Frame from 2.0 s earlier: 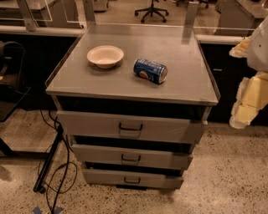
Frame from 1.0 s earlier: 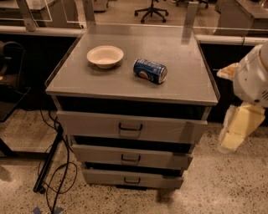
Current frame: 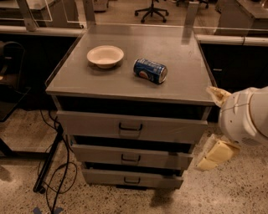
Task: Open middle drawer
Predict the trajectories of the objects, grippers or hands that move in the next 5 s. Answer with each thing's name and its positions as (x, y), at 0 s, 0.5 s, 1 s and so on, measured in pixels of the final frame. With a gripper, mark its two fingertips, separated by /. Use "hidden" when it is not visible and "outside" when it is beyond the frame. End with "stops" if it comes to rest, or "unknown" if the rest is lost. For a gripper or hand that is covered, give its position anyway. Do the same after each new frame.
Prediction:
robot gripper: (207, 89)/(197, 168) (206, 90)/(195, 169) (200, 103)/(185, 173) (193, 120)/(173, 180) (188, 126)/(168, 184) (184, 132)/(164, 188) (176, 143)/(157, 194) (168, 146)/(151, 193) (166, 148)/(150, 194) (162, 148)/(148, 193) (158, 150)/(146, 193)

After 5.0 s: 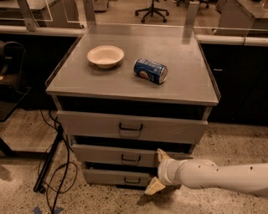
grey drawer with black handle: (131, 155) (131, 155) (131, 155) (131, 155) (131, 155) (131, 155) (131, 156) (131, 160) (130, 163) stops
robot gripper: (158, 150)/(146, 193) (158, 147)/(145, 189) (158, 145)/(144, 185) (159, 143)/(146, 181) (161, 143)/(147, 179) (159, 144)/(148, 174) (155, 148)/(149, 163) (157, 156)/(154, 166) (159, 161)/(156, 172) (160, 165)/(157, 175) (160, 165)/(157, 175)

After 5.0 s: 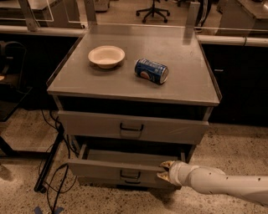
grey drawer with black handle: (130, 164) (130, 164) (130, 163) (130, 165) (129, 168) stops
robot gripper: (160, 165)/(157, 175) (165, 155)/(156, 183) (165, 160)/(158, 181) (165, 167)/(161, 178) (165, 172)/(162, 182) (165, 175)/(162, 185) (165, 177)/(163, 187) (169, 172)/(162, 192) (172, 167)/(162, 196) (173, 167)/(162, 196) (168, 175)/(164, 185)

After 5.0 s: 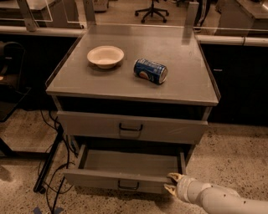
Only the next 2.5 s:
grey drawer with black handle: (129, 169) (128, 173) stops
robot gripper: (168, 175)/(164, 185) (169, 182)/(165, 192) (168, 186)/(165, 196) (168, 186)/(165, 196) (171, 181)/(164, 199) (173, 175)/(164, 202)

